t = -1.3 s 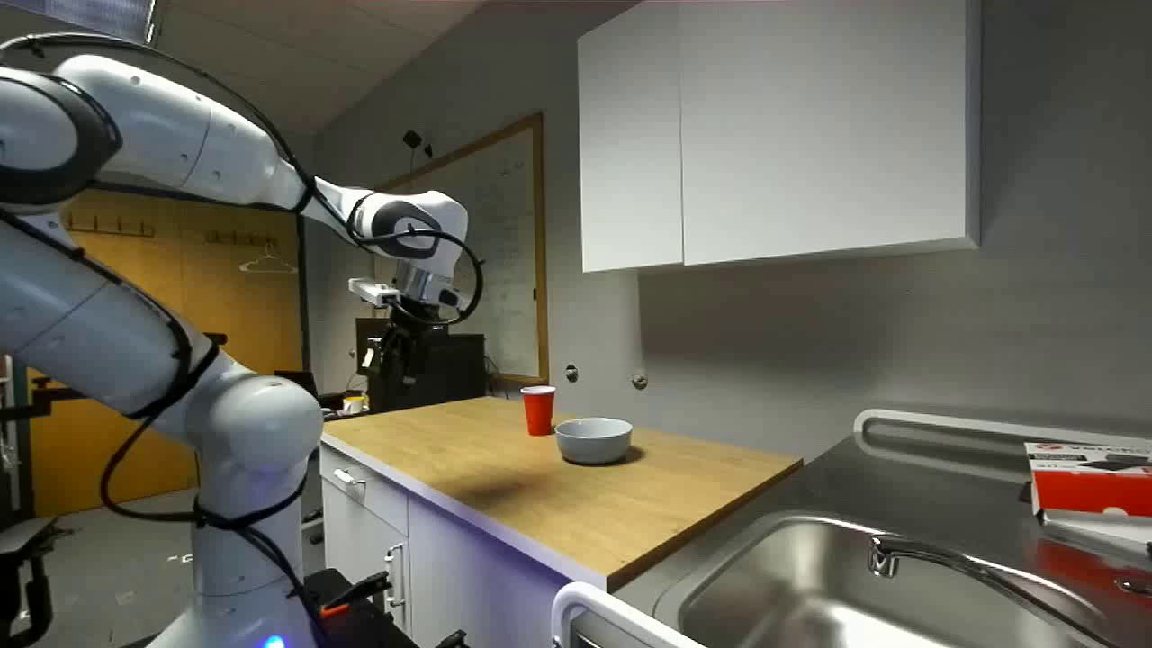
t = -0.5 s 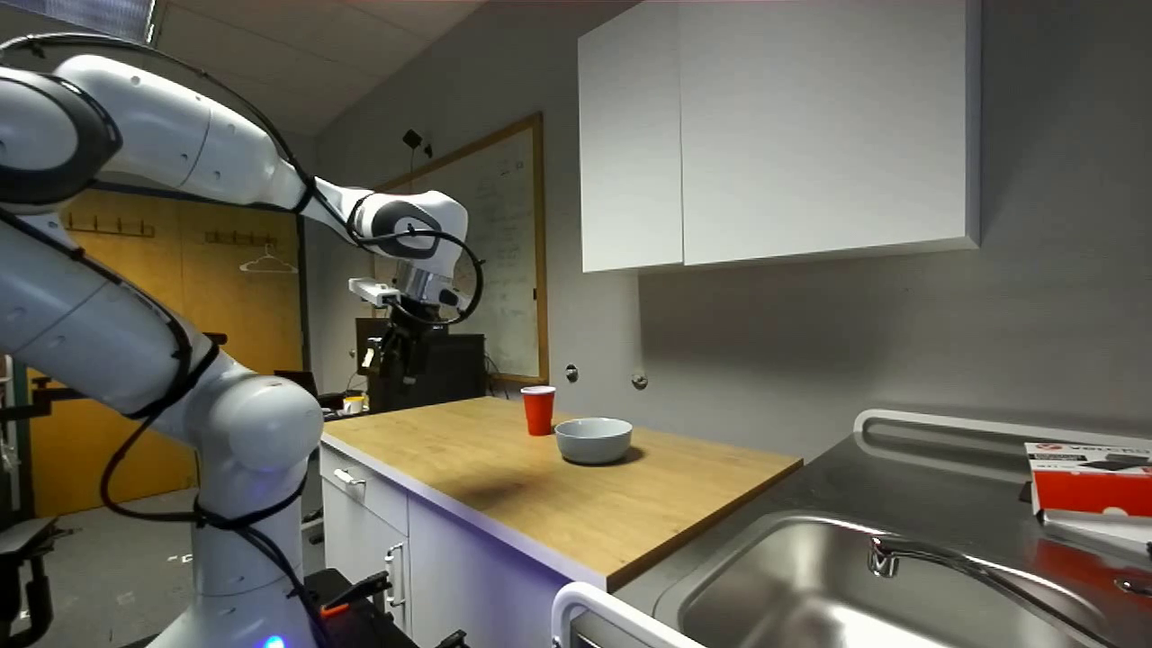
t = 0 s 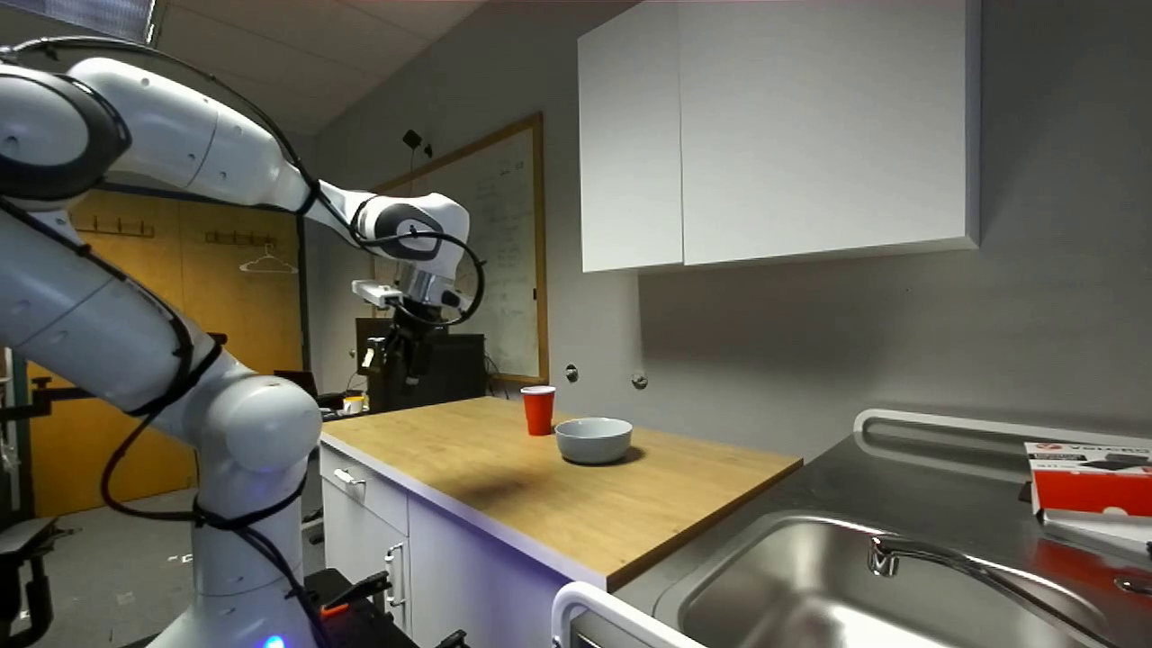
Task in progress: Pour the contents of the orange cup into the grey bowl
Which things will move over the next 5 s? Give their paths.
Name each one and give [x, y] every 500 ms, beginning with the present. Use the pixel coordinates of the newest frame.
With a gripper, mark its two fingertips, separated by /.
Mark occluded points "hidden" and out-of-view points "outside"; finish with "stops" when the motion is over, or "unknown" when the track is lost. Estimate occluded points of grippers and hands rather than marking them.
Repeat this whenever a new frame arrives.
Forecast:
gripper: [405, 395]/[388, 380] [420, 385]/[400, 372] [424, 372]/[402, 363] [448, 356]/[425, 353] [478, 354]/[456, 354] [513, 358]/[492, 359] [537, 364]/[517, 363] [537, 394]/[518, 390] [528, 400]/[517, 397] stops

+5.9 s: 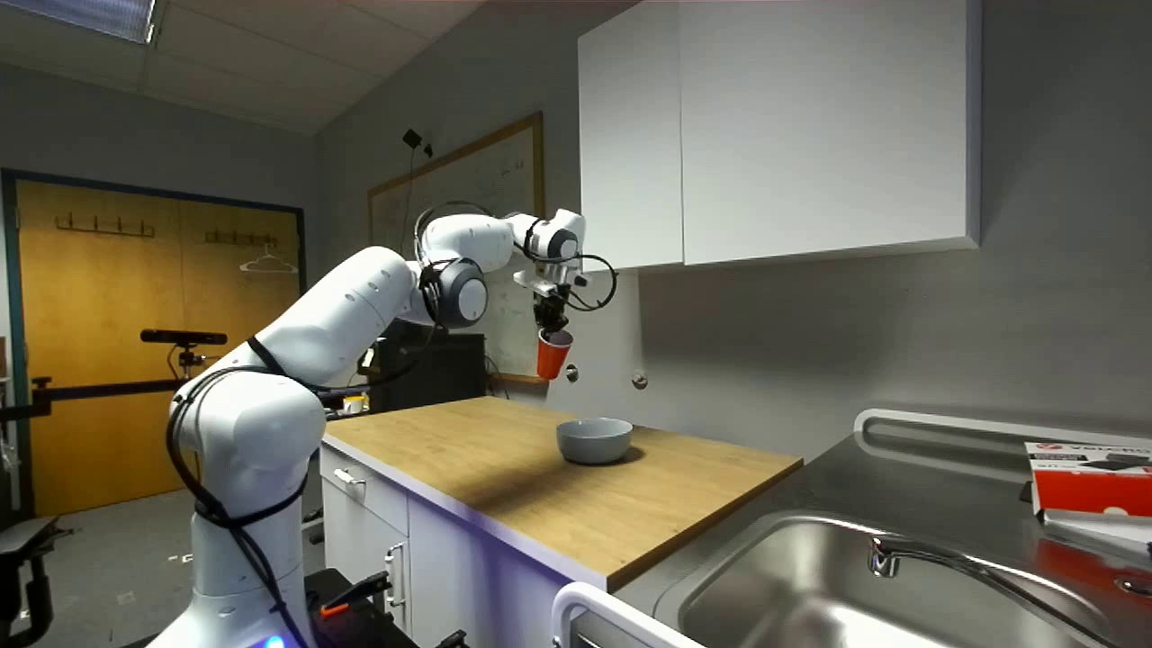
orange plastic cup: [553, 355] [583, 366] [597, 366] [594, 370] [579, 380] [550, 381] [523, 363] [520, 359] [541, 364] [541, 358] [538, 351]
gripper: [544, 343]/[544, 342] [578, 355]/[578, 354] [593, 355]/[593, 354] [590, 355]/[590, 354] [580, 369]/[580, 368] [549, 368]/[549, 367] [519, 342]/[519, 341] [510, 349]/[509, 348] [533, 356]/[532, 355] [538, 348]/[538, 348] [535, 338]/[534, 337]

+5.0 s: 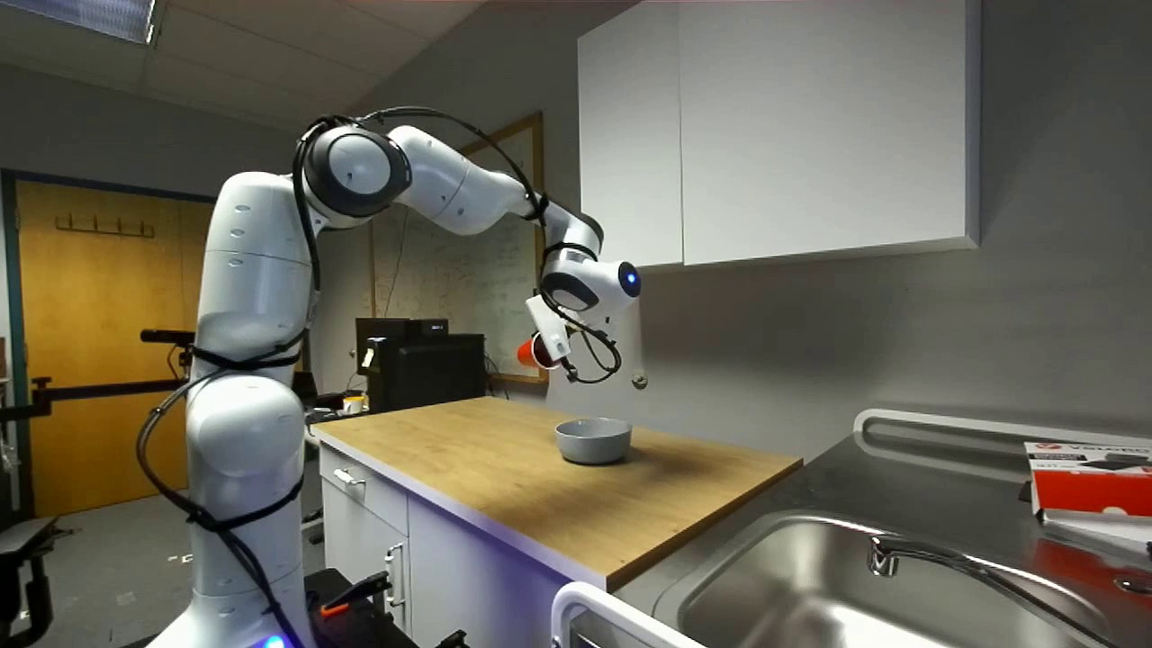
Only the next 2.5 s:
orange plastic cup: [538, 351] [536, 341] [535, 332] stops
gripper: [535, 338]/[534, 337] [536, 328]/[536, 327] [537, 317]/[537, 316] stops

